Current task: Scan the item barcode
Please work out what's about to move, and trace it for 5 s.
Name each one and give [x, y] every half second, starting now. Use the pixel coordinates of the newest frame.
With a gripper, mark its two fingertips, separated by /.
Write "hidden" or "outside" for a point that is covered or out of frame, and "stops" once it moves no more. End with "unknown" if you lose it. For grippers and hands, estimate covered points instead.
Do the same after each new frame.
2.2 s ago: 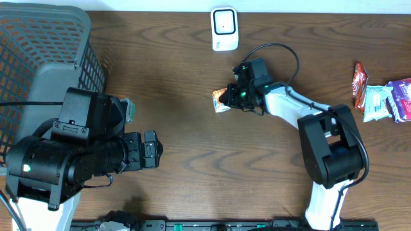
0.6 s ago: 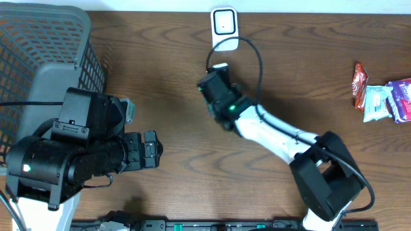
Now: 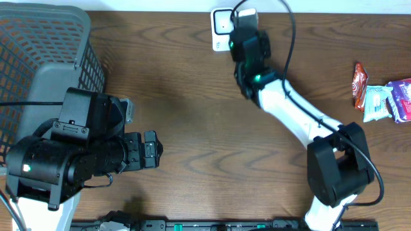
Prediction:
small orange and white packet: hidden hidden hidden [296, 29] [371, 62] [372, 75] [373, 84] [373, 84] hidden [373, 84] [373, 84]
robot's right gripper: [252, 26]/[253, 26] [231, 14]/[232, 13] [230, 19]/[231, 18] [305, 34]/[306, 34] [373, 69]/[374, 69] [370, 81]/[400, 89] [368, 56]/[403, 68] [337, 50]/[379, 60] [319, 83]/[362, 95] [308, 120]/[350, 126] [301, 135]/[342, 138]

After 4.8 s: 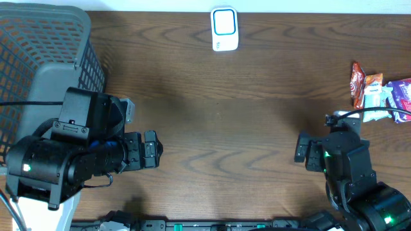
robot's right gripper: [302, 133]/[343, 136] [300, 135]/[341, 138] [300, 135]/[341, 138] [316, 133]/[357, 142] [329, 147]/[371, 158] [305, 139]/[343, 140] [291, 141]/[326, 139] [289, 133]/[324, 129] [294, 131]/[328, 129] stops

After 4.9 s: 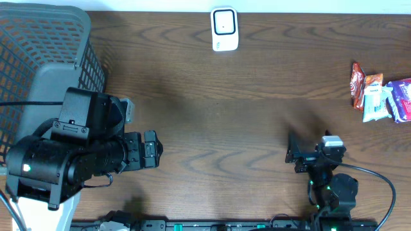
robot's left gripper: [121, 154]/[160, 150] [121, 154]/[160, 150] [121, 154]/[160, 150] [121, 154]/[160, 150] [121, 154]/[160, 150] [121, 154]/[160, 150] [117, 153]/[156, 150] [108, 151]/[149, 148] [111, 142]/[150, 143] [120, 139]/[156, 148] [117, 148]/[151, 154]

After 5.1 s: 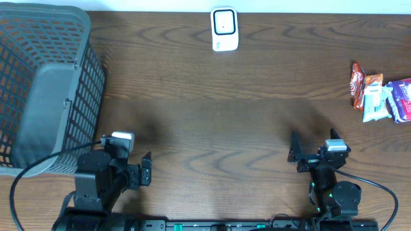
robot's left gripper: [114, 149]/[149, 154] [111, 148]/[147, 153] [107, 146]/[143, 149] [107, 139]/[143, 142] [100, 130]/[137, 132] [104, 123]/[141, 126] [101, 120]/[139, 123] [110, 127]/[144, 130] [108, 130]/[142, 132] [103, 133]/[136, 130] [102, 132]/[136, 130]

